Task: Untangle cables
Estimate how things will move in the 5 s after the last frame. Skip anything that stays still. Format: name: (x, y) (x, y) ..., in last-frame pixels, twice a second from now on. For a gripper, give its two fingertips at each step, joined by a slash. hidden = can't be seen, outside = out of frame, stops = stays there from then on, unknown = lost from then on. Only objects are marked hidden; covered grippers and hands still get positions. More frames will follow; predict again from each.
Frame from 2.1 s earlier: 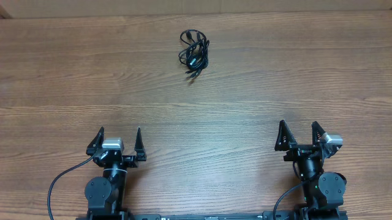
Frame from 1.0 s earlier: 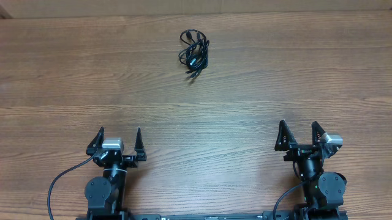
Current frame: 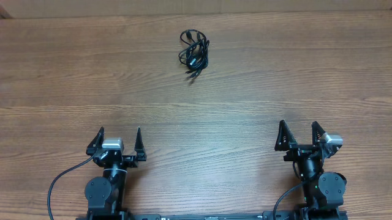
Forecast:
robot's left gripper: (105, 128)/(139, 129) (105, 128)/(139, 129) (106, 128)/(139, 129) (108, 133)/(141, 134) (100, 122)/(135, 124) (107, 95)/(142, 99) (142, 67)/(174, 74) (161, 55)/(190, 61) (177, 65)/(201, 70) (180, 58)/(204, 64) (173, 45)/(198, 51)

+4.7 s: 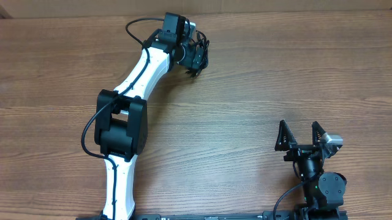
tangled black cable bundle: (195, 53) (195, 53) (195, 54) (195, 54) (196, 58) (198, 78) (200, 98) (207, 106) (218, 106) (227, 106) (238, 125)
robot's left gripper: (175, 50)/(200, 57) (175, 48)/(199, 54) (176, 48)/(200, 54) (179, 51)/(197, 56) (190, 55)/(191, 55) (198, 52)/(199, 52) (195, 87)/(195, 88) (200, 108)/(200, 108) (209, 98)/(209, 98) (218, 99)/(219, 99) (230, 118)/(230, 118)
robot's right gripper: (284, 121)/(313, 122) (284, 121)/(313, 122) (284, 121)/(313, 122) (284, 121)/(313, 122) (284, 121)/(313, 122) (284, 121)/(313, 122) (284, 121)/(313, 122) (281, 122)/(308, 122) (271, 129)/(297, 124) (260, 143)/(286, 123) (257, 148)/(279, 128)

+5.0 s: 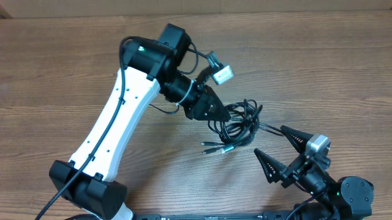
tangled black cable bundle: (238, 125) (240, 127) (243, 125) (249, 108) (254, 107) (262, 121) (267, 127) (269, 129) (272, 130) (278, 136) (273, 136)
robot's left gripper: (230, 118)/(230, 118) (232, 121)/(232, 121) (234, 117)/(234, 117) (240, 97)/(241, 98) (245, 95)/(246, 95) (257, 110)/(257, 110) (259, 117)/(259, 118) (263, 120)/(263, 121) (267, 118)/(267, 118) (275, 130)/(274, 130) (269, 127)/(269, 127)
robot's right gripper: (257, 148)/(279, 128) (270, 136)/(270, 136) (299, 125)/(299, 125) (294, 119)/(313, 124) (281, 124)/(302, 120) (281, 124)/(302, 120) (283, 123)/(304, 121) (283, 123)/(305, 120) (280, 126)/(298, 119) (281, 126)/(292, 122) (279, 127)/(294, 121)

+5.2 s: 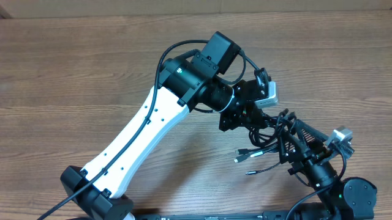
tangled black cable bundle: (270, 136) (266, 135) (266, 135) (266, 137) (265, 140) (263, 142) (259, 147) (257, 143) (257, 140) (261, 137) (261, 130)
robot's left gripper: (267, 126)/(267, 126) (263, 125)/(263, 125) (262, 125)/(262, 125) (261, 128)/(261, 129) (252, 139)/(252, 139) (249, 142)/(249, 142) (244, 148)/(244, 148) (242, 148)/(242, 148) (250, 136)/(250, 137) (256, 135)/(256, 135) (249, 121)/(249, 121)
robot's right gripper: (278, 127)/(294, 120) (282, 125)/(285, 124) (284, 126)/(284, 126) (285, 128)/(286, 128) (292, 128)/(292, 128) (297, 127)/(297, 127) (296, 127)/(297, 127) (288, 127)/(288, 127) (278, 132)/(278, 132) (288, 129)/(288, 129) (294, 127)/(294, 127)

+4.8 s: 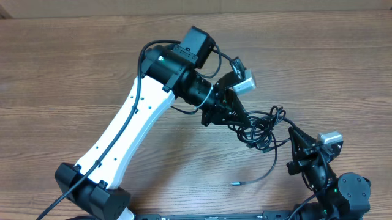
tangled black cable bundle: (262, 131) (261, 127) (266, 111) (277, 104) (283, 107) (284, 113) (285, 119) (282, 117) (282, 114) (282, 111) (283, 110)
robot's left gripper: (250, 123)/(250, 123) (249, 121)/(249, 121) (251, 103)/(251, 103) (258, 98)/(258, 98) (259, 100)/(259, 101) (265, 112)/(265, 113) (265, 114)/(265, 114) (260, 111)/(260, 111) (260, 111)/(260, 111) (260, 108)/(259, 108) (263, 105)/(263, 105)
robot's right gripper: (293, 127)/(293, 127) (291, 125)/(303, 122) (285, 122)/(310, 120) (297, 117)/(299, 118) (298, 117)/(291, 121) (295, 119)/(292, 121) (294, 120)/(294, 120) (299, 120)/(299, 120) (304, 120)/(304, 120) (298, 116)/(299, 123) (298, 118)/(289, 122)

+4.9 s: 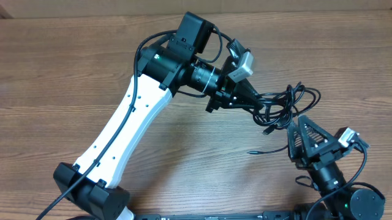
tangled black cable bundle: (283, 109) (285, 111) (288, 113) (290, 117) (292, 121) (288, 119) (286, 117) (284, 118) (280, 117) (275, 116) (273, 116)
robot's left gripper: (263, 104)/(263, 105) (264, 107)/(264, 107) (264, 108)/(264, 108) (268, 112)/(268, 112) (273, 117)/(273, 117) (273, 115)/(273, 115) (271, 113)/(271, 113) (270, 112)/(270, 112) (264, 108)/(264, 108) (263, 108)/(263, 108) (260, 106)/(260, 107)
robot's right gripper: (299, 118)/(289, 122) (301, 118)/(293, 120) (300, 117)/(298, 118) (300, 117)/(299, 117) (296, 119)/(296, 119) (294, 123)/(294, 123) (300, 121)/(300, 121) (297, 121)/(297, 121) (298, 125)/(298, 125) (310, 127)/(310, 127) (286, 123)/(307, 122)

